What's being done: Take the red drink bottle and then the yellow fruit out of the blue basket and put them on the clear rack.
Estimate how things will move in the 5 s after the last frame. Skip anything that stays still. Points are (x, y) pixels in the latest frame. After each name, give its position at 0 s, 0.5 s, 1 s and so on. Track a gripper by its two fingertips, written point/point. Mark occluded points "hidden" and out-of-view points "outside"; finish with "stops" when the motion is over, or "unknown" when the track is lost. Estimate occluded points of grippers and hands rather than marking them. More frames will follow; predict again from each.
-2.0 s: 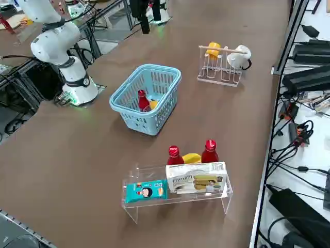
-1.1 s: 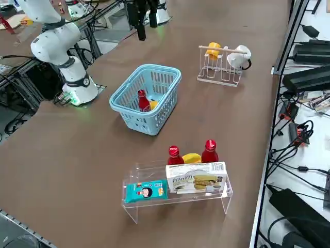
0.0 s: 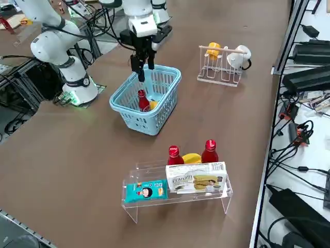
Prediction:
red cola bottle: (145, 106) (145, 106) (145, 106) (145, 106) (145, 106) (145, 106) (146, 105) (146, 101) (145, 86) (144, 83) (142, 112)
gripper: (141, 82)/(152, 70) (140, 95)/(150, 84) (138, 100)/(148, 88) (138, 101)/(146, 91) (138, 102)/(145, 93) (139, 102)/(144, 95) (140, 101)/(144, 96) (140, 89)/(144, 84) (141, 62)/(146, 57) (135, 67)/(139, 62) (137, 98)/(138, 92)

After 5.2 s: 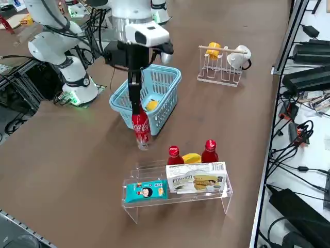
red cola bottle: (141, 127) (139, 149) (139, 157) (141, 161) (142, 165) stops
gripper: (136, 112)/(136, 106) (132, 138)/(131, 131) (135, 147)/(134, 139) (134, 154)/(133, 146) (136, 156)/(135, 148) (138, 160)/(137, 140) (138, 137)/(138, 116) (142, 81)/(146, 63) (153, 65)/(161, 52) (153, 78)/(161, 66) (156, 89)/(163, 77)

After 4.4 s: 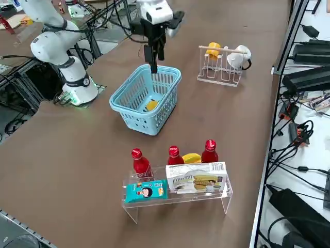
yellow lemon: (153, 106) (153, 106) (153, 106) (153, 106) (153, 106) (153, 106) (153, 106) (152, 106) (152, 106) (152, 105) (151, 98)
gripper: (154, 73)/(162, 61) (155, 87)/(162, 74) (156, 96)/(163, 84) (155, 102)/(161, 91) (156, 109)/(162, 98) (155, 111)/(161, 99) (154, 112)/(160, 101) (153, 114)/(159, 102) stops

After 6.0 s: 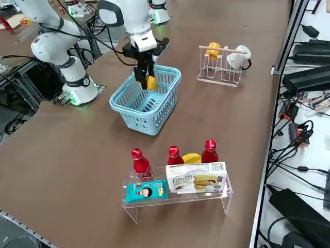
yellow lemon: (148, 83) (151, 89) (153, 96) (157, 111) (161, 131) (159, 141) (158, 152) (157, 155) (157, 158) (156, 162) (156, 164)
gripper: (145, 90)/(152, 80) (140, 79)/(147, 70) (148, 92)/(152, 82) (160, 119)/(158, 107) (164, 138)/(160, 126) (161, 154)/(156, 141) (161, 159)/(157, 146) (160, 164)/(156, 151) (159, 167)/(154, 154) (159, 169)/(154, 156) (159, 170)/(154, 155)

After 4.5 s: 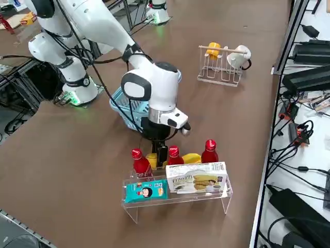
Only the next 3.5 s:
gripper: (159, 169)/(154, 156) (159, 170)/(154, 155) (163, 162)/(159, 148) (168, 134)/(168, 118) (166, 113)/(171, 98) (161, 84)/(169, 69) (155, 56)/(165, 42) (151, 41)/(162, 28)

